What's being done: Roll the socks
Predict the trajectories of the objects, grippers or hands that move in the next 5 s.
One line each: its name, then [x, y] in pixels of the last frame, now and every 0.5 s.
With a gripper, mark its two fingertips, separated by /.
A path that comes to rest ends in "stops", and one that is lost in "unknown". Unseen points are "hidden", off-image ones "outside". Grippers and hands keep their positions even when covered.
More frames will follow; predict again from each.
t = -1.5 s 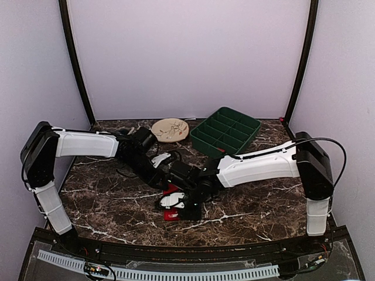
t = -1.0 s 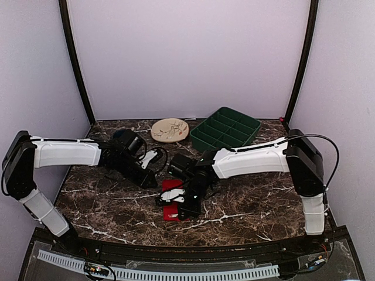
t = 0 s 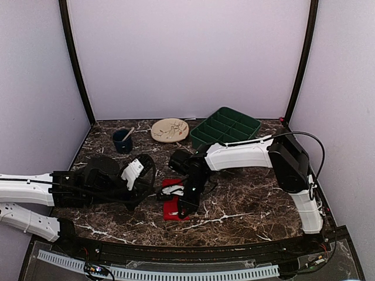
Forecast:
robot's left gripper: [151, 185]/[155, 190] [161, 205]/[164, 212] [163, 211]/[165, 223] [166, 210]/[167, 223] [169, 207]/[170, 219] [171, 208]/[172, 219] [172, 215]/[172, 218] [171, 216]/[171, 218] [175, 213]/[176, 214] [171, 216]/[171, 217] [170, 215]/[171, 216]
robot's right gripper: [181, 217]/[181, 217] [180, 217]/[180, 217] [180, 216]/[181, 216] [180, 217]/[180, 216] [180, 217]/[180, 217] [180, 218]/[180, 217] [180, 218]/[180, 218] [180, 218]/[182, 214] [185, 213]/[187, 209] [189, 210]/[192, 206] [192, 206]/[195, 201]

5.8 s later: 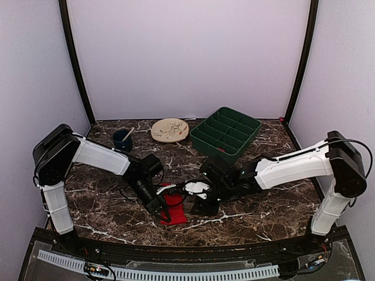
robot's left gripper: [168, 220]/[169, 221] [167, 223]/[167, 224] [167, 223]/[168, 223] [167, 223]/[168, 223] [167, 222]/[168, 223] [167, 223]/[168, 223] [165, 221]/[167, 222] [162, 209]/[164, 210] [155, 193]/[158, 196] [155, 189]/[157, 192] [157, 196]/[161, 204]
robot's right gripper: [191, 213]/[195, 204] [183, 222]/[184, 213] [177, 227]/[177, 219] [179, 229]/[179, 222] [179, 228]/[179, 218] [180, 223]/[180, 220] stops

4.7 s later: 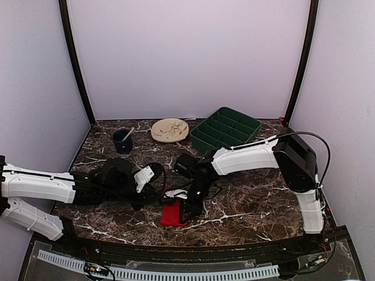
robot's left gripper: [156, 191]/[159, 196] [155, 194]/[159, 203] [164, 209]/[167, 219] [168, 212]/[171, 223] [169, 214]/[172, 224] [171, 220]/[172, 222] [170, 219]/[171, 221] [169, 221]/[170, 223] [170, 219]/[170, 220] [170, 223]/[171, 224] [169, 223]/[170, 224]
robot's right gripper: [181, 222]/[181, 222] [181, 218]/[181, 218] [181, 219]/[181, 219] [182, 220]/[182, 220] [182, 221]/[182, 221] [182, 221]/[183, 220] [186, 216]/[187, 213] [191, 207]/[193, 205] [198, 199]/[202, 194] [191, 213]/[195, 204] [182, 222]/[184, 211]

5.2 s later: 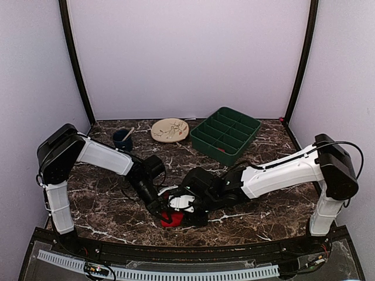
red sock: [172, 210] [172, 210] [171, 210] [171, 210] [171, 209] [170, 207] [169, 206] [169, 205] [170, 204] [174, 202] [176, 202]
robot's left gripper: [170, 221]/[170, 222] [170, 222]/[171, 222] [170, 222]/[171, 223] [170, 223]/[170, 224] [167, 215]/[168, 217] [159, 204]/[161, 206] [152, 187]/[155, 190] [143, 178]/[145, 179] [159, 204]/[161, 207] [164, 208]/[166, 213] [166, 204]/[169, 215]
robot's right gripper: [181, 224]/[183, 213] [181, 227]/[181, 217] [179, 227]/[179, 220] [179, 225]/[179, 224] [178, 223]/[178, 222] [177, 222]/[177, 221] [176, 221]/[176, 220] [176, 218]/[176, 217] [177, 218]/[177, 217] [182, 210]/[182, 209] [183, 209]/[183, 209]

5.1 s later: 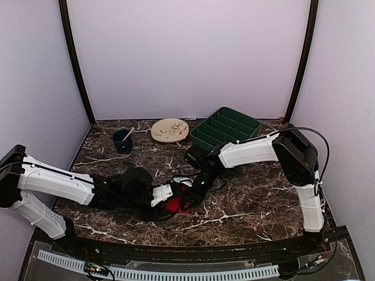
robot's left gripper: [167, 202]/[170, 213] [168, 204]/[171, 215] [170, 201]/[173, 212] [171, 208]/[173, 216] stops
robot's right gripper: [183, 210]/[184, 209] [184, 211]/[184, 210] [184, 211]/[184, 211] [184, 211]/[184, 211] [184, 211]/[184, 211] [183, 211]/[184, 209] [183, 208]/[185, 206] [186, 200]/[188, 199] [178, 178]/[179, 178] [173, 187]/[173, 187] [173, 186]/[173, 186]

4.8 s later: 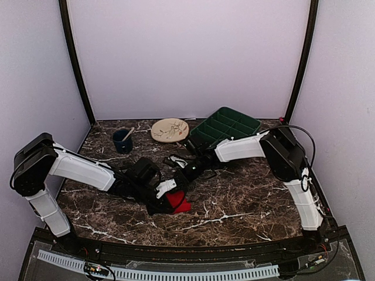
robot's right gripper: [172, 187]/[172, 187] [177, 184]/[177, 184] [179, 182]/[179, 182] [181, 182]/[181, 182] [181, 181]/[181, 181] [181, 181]/[183, 181] [181, 182]/[186, 180] [183, 182]/[190, 179] [197, 182]/[205, 178] [193, 201]/[200, 191] [184, 212]/[187, 199]

